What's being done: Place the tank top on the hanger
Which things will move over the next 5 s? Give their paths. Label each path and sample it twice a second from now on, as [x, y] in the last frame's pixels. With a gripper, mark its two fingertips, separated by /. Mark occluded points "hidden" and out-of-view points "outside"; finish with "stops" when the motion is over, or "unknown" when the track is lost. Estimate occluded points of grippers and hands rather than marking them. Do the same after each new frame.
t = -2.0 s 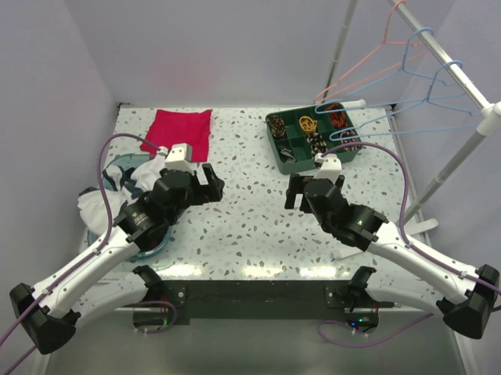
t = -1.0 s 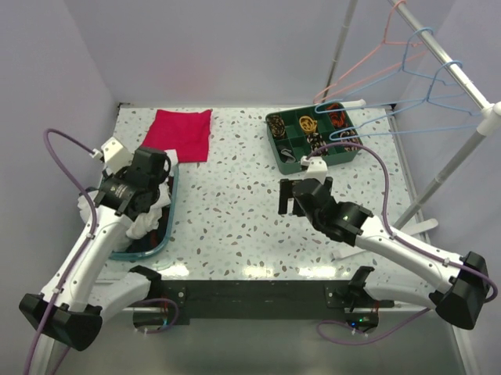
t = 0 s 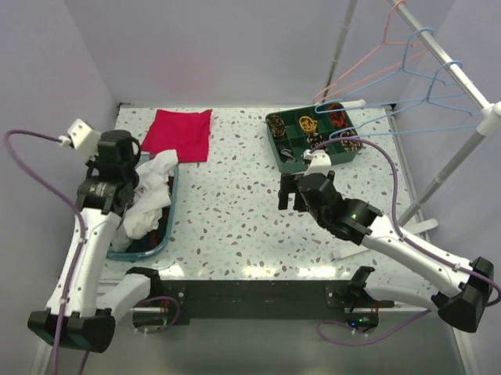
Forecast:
white printed tank top: [142, 181] [146, 118] [219, 158] [229, 207] [227, 209] [227, 209] [228, 209] [222, 147] [247, 152] [253, 224] [252, 230]
robot's left gripper: [119, 154]/[119, 154] [118, 9]/[118, 9] [205, 67]/[205, 67] [228, 180]/[228, 180] [220, 208]/[220, 208] [218, 212]/[218, 212] [212, 196]/[212, 196] [169, 73]/[169, 73] [182, 42]/[182, 42] [222, 189]/[222, 189] [216, 210]/[226, 212]
robot's right gripper: [280, 193]/[309, 190] [276, 172]/[307, 169] [278, 161]/[308, 158] [269, 203]/[292, 199] [265, 218]/[287, 215] [266, 207]/[287, 206] [267, 188]/[267, 188] [305, 73]/[306, 73] [315, 57]/[316, 57] [288, 202]/[289, 202] [291, 217]/[306, 217]

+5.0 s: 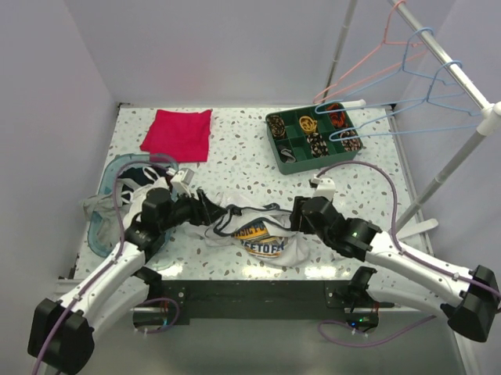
blue wire hanger: [416, 115] [416, 115] [416, 115] [416, 115] [416, 115] [417, 115] [418, 113] [427, 99] [421, 94] [384, 113] [310, 132]
robot's left gripper: [214, 208]/[226, 210] [216, 166]/[231, 171] [284, 121]/[298, 136] [339, 108]/[348, 128] [360, 123]/[366, 141] [360, 126]/[363, 134] [365, 133]/[365, 133] [370, 122]/[370, 122] [356, 123]/[356, 123] [325, 143]/[325, 143] [262, 167]/[262, 167]
robot's right gripper: [290, 217]/[308, 216] [296, 212]/[317, 212] [301, 225]/[322, 225] [301, 231]/[321, 232] [301, 231]/[321, 232] [302, 232]/[322, 233] [302, 232]/[322, 233] [303, 232]/[322, 233] [302, 230]/[322, 231] [299, 225]/[323, 225] [300, 227]/[321, 227]

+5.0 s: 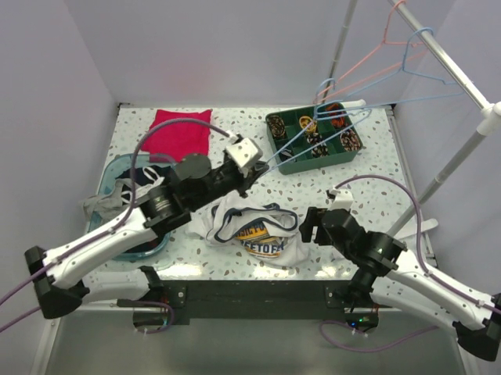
blue wire hanger: [313, 131] [258, 153] [233, 181] [237, 190] [247, 196] [260, 198] [271, 196] [279, 192] [283, 189] stops
robot's left gripper: [268, 165]/[268, 165] [214, 191]/[214, 191] [196, 217]/[196, 217] [198, 220]/[198, 220] [204, 223]/[204, 223] [216, 221]/[216, 221] [233, 218]/[233, 218] [242, 217]/[242, 217] [247, 214]/[247, 214] stops
robot's right gripper: [300, 227]/[322, 227] [290, 220]/[309, 219] [296, 219]/[296, 219] [304, 200]/[305, 200] [302, 193]/[302, 193] [302, 191]/[302, 191] [305, 189]/[306, 189] [306, 185]/[306, 185] [293, 182]/[311, 177] [271, 175]/[286, 167] [276, 167]/[289, 162]

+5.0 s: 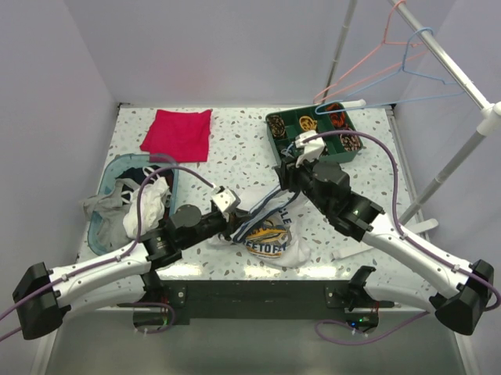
blue wire hanger: [283, 187] [285, 187] [286, 188] [287, 189] [288, 191] [289, 191] [290, 191] [294, 192] [297, 194] [289, 189] [282, 184]
robot's left gripper: [250, 214]/[250, 214] [250, 213]/[250, 213] [247, 199]/[259, 211] [223, 206]/[232, 208] [223, 231]/[236, 235] [231, 233]/[242, 236] [234, 232]/[234, 232] [235, 220]/[235, 220] [236, 220]/[236, 220] [240, 229]/[240, 229] [241, 232]/[241, 232]
robot's right gripper: [276, 167]/[289, 162] [279, 165]/[281, 164] [283, 164]/[285, 163] [287, 166]/[290, 165] [287, 166]/[290, 166] [289, 166]/[291, 166] [290, 166]/[292, 165] [299, 164]/[301, 163] [299, 157]/[301, 157] [305, 156]/[307, 156] [312, 157]/[313, 158]

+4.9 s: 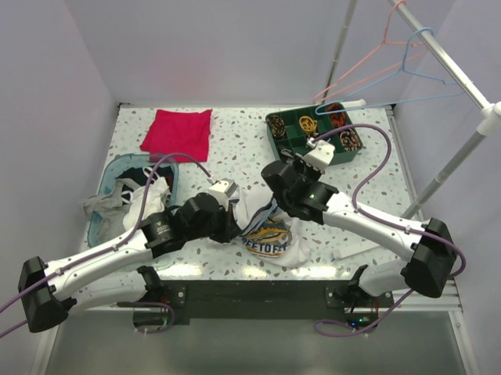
white printed tank top: [260, 223] [260, 223] [258, 220] [258, 217] [258, 216] [258, 215] [258, 215] [258, 214] stops
blue wire hanger: [282, 184] [280, 181] [277, 169] [276, 163] [274, 160] [272, 157] [272, 156] [272, 156] [271, 155] [269, 154] [268, 152]
robot's left gripper: [241, 231]/[241, 231] [242, 230]/[242, 230] [253, 203]/[253, 203] [253, 186]/[253, 186] [245, 170]/[245, 170] [251, 173]/[251, 173] [247, 168]/[257, 173] [233, 185]/[249, 196] [241, 189]/[257, 201] [243, 189]/[249, 193] [245, 187]/[245, 188]
robot's right gripper: [311, 159]/[312, 160] [313, 160]/[314, 161] [295, 147]/[296, 148] [297, 140]/[298, 141] [293, 153]/[294, 154] [282, 138]/[283, 139] [280, 134]/[282, 135] [280, 134]/[282, 134] [280, 131]/[281, 131] [278, 131]/[279, 131] [275, 132]/[281, 134]

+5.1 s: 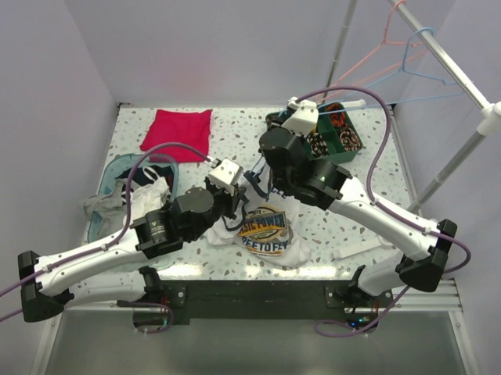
white printed tank top: [259, 210] [261, 205] [263, 196] [272, 178] [296, 158] [316, 171] [318, 186] [334, 183] [345, 170] [354, 162] [362, 162]
blue wire hanger: [268, 152] [263, 145] [265, 133] [288, 111] [317, 81] [342, 107] [361, 117] [384, 111] [387, 105] [398, 97] [410, 98]
robot's left gripper: [243, 186]/[244, 187] [237, 184]/[238, 184] [233, 172]/[234, 173] [243, 150]/[244, 150] [258, 120]/[259, 121] [281, 142]/[281, 143] [308, 143]/[308, 144] [329, 138]/[329, 139] [327, 131]/[328, 131] [337, 119]/[337, 120] [352, 120]/[352, 121]
robot's right gripper: [270, 131]/[283, 134] [261, 141]/[293, 140] [278, 143]/[310, 134] [309, 130]/[342, 121] [357, 108]/[391, 99] [358, 106]/[391, 94] [326, 103]/[358, 81] [272, 149]/[293, 117] [320, 178]/[333, 140] [263, 221]/[276, 192] [259, 231]/[271, 206]

